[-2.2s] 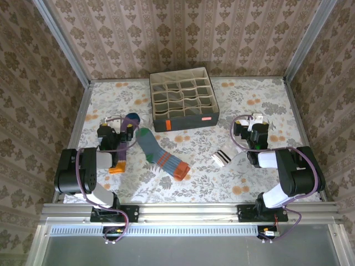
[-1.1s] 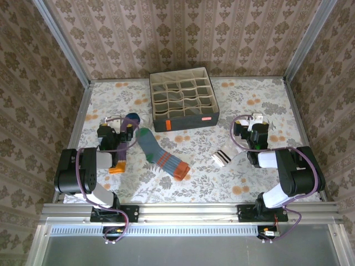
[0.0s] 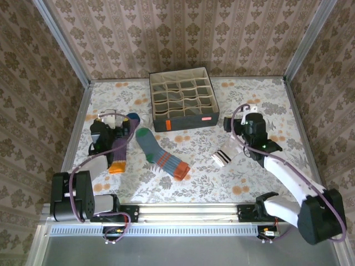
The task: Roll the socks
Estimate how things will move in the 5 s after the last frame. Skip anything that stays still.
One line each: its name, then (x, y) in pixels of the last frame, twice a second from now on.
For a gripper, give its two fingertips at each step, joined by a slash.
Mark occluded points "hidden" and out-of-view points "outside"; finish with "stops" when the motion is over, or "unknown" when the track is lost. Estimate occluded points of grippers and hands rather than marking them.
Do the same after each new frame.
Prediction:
white sock with black stripes: (234, 142) (234, 142) (234, 142) (224, 151) (221, 153) (221, 154) (221, 154) (220, 154) (220, 153) stops
robot's left gripper: (105, 118)/(125, 119) (145, 119)/(160, 127) (167, 133)/(174, 143) (178, 139)/(182, 150) (191, 164)/(190, 174) (200, 164)/(198, 174) (202, 169)/(201, 171) (205, 166)/(205, 166) (205, 166)/(205, 166) (207, 165)/(207, 165) (200, 159)/(200, 165)
robot's right gripper: (229, 118)/(248, 118) (214, 155)/(228, 154) (207, 159)/(221, 156) (205, 166)/(207, 165) (204, 172)/(213, 167) (214, 170)/(218, 169) (211, 168)/(215, 167) (205, 164)/(212, 163) (210, 168)/(218, 168) (214, 171)/(218, 171) (218, 167)/(218, 167)

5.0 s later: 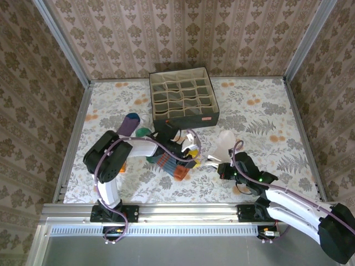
white sock with black stripes: (222, 151) (222, 152) (222, 154) (223, 154) (223, 154) (220, 154) (217, 154) (215, 152) (214, 151) stops
robot's left gripper: (199, 157)/(199, 164) (206, 157)/(205, 170) (208, 157)/(207, 171) (211, 165)/(211, 166) (210, 168)/(210, 168) (210, 173)/(210, 174) (211, 165)/(211, 165) (209, 163)/(209, 163) (209, 163)/(209, 163) (201, 160)/(201, 164) (206, 163)/(205, 169)
robot's right gripper: (218, 167)/(218, 167) (218, 172)/(218, 172) (218, 173)/(218, 173) (217, 173)/(218, 173) (224, 152)/(231, 155) (219, 146)/(224, 148) (212, 158)/(219, 160) (211, 160)/(220, 161) (215, 164)/(220, 164) (215, 162)/(218, 163) (213, 161)/(217, 162)

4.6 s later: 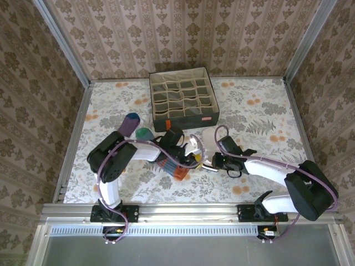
white sock with black stripes: (214, 151) (213, 150) (213, 149) (213, 149) (212, 148) (212, 148) (210, 148) (208, 148) (206, 145) stops
robot's left gripper: (201, 160)/(202, 164) (205, 163)/(205, 169) (205, 163)/(204, 168) (205, 166)/(205, 166) (205, 165)/(205, 165) (205, 164)/(205, 164) (204, 164)/(204, 164) (201, 163)/(201, 163) (197, 158)/(198, 160) (195, 150)/(197, 158) (199, 154)/(200, 159)
robot's right gripper: (215, 162)/(218, 163) (213, 161)/(217, 162) (213, 161)/(216, 162) (216, 161)/(220, 162) (211, 165)/(217, 166) (209, 165)/(215, 165) (207, 164)/(213, 164) (207, 165)/(207, 164) (204, 160)/(204, 160) stops

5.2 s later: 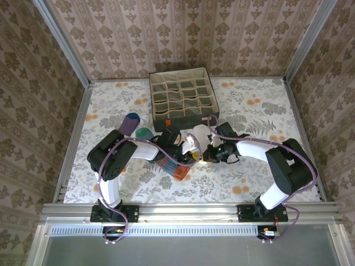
white sock with black stripes: (206, 145) (207, 148) (208, 152) stops
robot's left gripper: (198, 158)/(199, 161) (200, 164)/(200, 164) (200, 164)/(200, 164) (196, 159)/(196, 162) (198, 166)/(197, 171) (198, 164)/(197, 170) (201, 163)/(198, 170) (201, 165)/(201, 165) stops
robot's right gripper: (204, 160)/(204, 160) (207, 166)/(209, 167) (209, 167)/(210, 167) (208, 165)/(208, 165) (208, 165)/(208, 165) (208, 165)/(208, 165) (208, 166)/(208, 166) (208, 166)/(208, 166) (212, 163)/(215, 163) (207, 159)/(213, 160) (207, 163)/(211, 164)

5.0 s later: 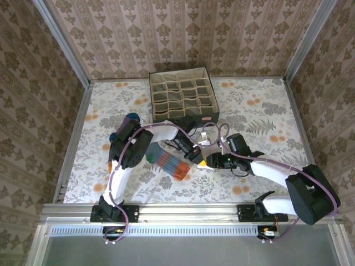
robot's left gripper: (204, 164)/(204, 164) (201, 162)/(202, 164) (198, 165)/(197, 172) (204, 159)/(202, 166) (203, 163)/(203, 164) (204, 163)/(204, 163) (203, 165)/(203, 165) (202, 164)/(202, 164) (199, 163)/(199, 164) (191, 160)/(191, 166) (194, 154)/(194, 164)
robot's right gripper: (206, 162)/(212, 162) (211, 163)/(211, 163) (211, 163)/(211, 163) (208, 163)/(208, 163) (208, 163)/(209, 163) (214, 159)/(218, 159) (206, 157)/(213, 157) (203, 160)/(208, 160) (203, 162)/(203, 162) stops

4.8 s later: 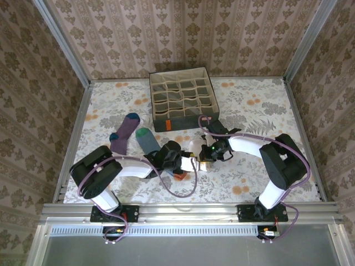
robot's left gripper: (194, 158)/(193, 165) (194, 154)/(194, 164) (200, 158)/(199, 166) (200, 162)/(200, 166) (200, 164)/(200, 164) (199, 164)/(199, 164) (196, 163)/(196, 163) (197, 162)/(197, 162) stops
robot's right gripper: (201, 161)/(202, 161) (202, 162)/(202, 162) (203, 161)/(203, 162) (205, 162)/(205, 162) (205, 161)/(209, 161) (202, 155)/(206, 156) (201, 155)/(205, 156) (203, 154)/(209, 155) (201, 156)/(207, 157) (201, 157)/(205, 158) (202, 158)/(202, 158)

